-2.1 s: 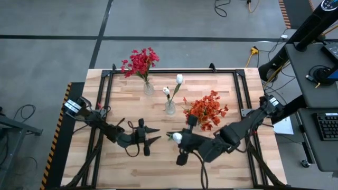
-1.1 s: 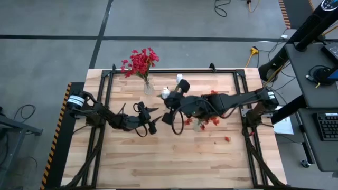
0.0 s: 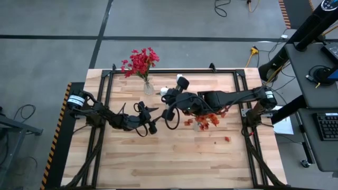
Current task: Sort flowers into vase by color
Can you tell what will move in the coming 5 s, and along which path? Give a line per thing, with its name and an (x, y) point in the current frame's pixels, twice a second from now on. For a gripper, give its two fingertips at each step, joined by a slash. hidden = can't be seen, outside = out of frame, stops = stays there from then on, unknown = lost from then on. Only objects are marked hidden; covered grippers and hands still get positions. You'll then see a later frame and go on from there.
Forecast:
robot's left gripper: (159, 108)/(162, 115) (159, 108)/(162, 115) (160, 109)/(163, 115) (160, 110)/(163, 117) (160, 111)/(163, 117) (160, 111)/(163, 118) (160, 111)/(163, 118) (160, 113)/(163, 119) (150, 119)/(152, 128) (142, 140)/(138, 150) (136, 149)/(131, 157)
robot's right gripper: (161, 93)/(161, 93) (162, 92)/(162, 92) (162, 90)/(162, 90) (162, 90)/(162, 89) (162, 92)/(164, 89) (162, 93)/(166, 87) (163, 93)/(166, 89) (164, 94)/(169, 85) (172, 91)/(177, 80) (201, 120)/(201, 106) (214, 146)/(211, 133)

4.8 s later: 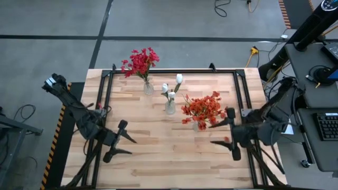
robot's left gripper: (136, 144)/(132, 153) (139, 140)/(138, 143) (130, 129)/(130, 129) (129, 127)/(129, 127) (132, 124)/(132, 124) (133, 124)/(133, 124) stops
robot's right gripper: (210, 140)/(208, 128) (214, 141)/(212, 129) (223, 131)/(221, 120) (230, 127)/(227, 117) (223, 130)/(222, 121) (220, 127)/(218, 119) (217, 129)/(216, 122) (214, 124)/(214, 117) (216, 127)/(213, 119) stops

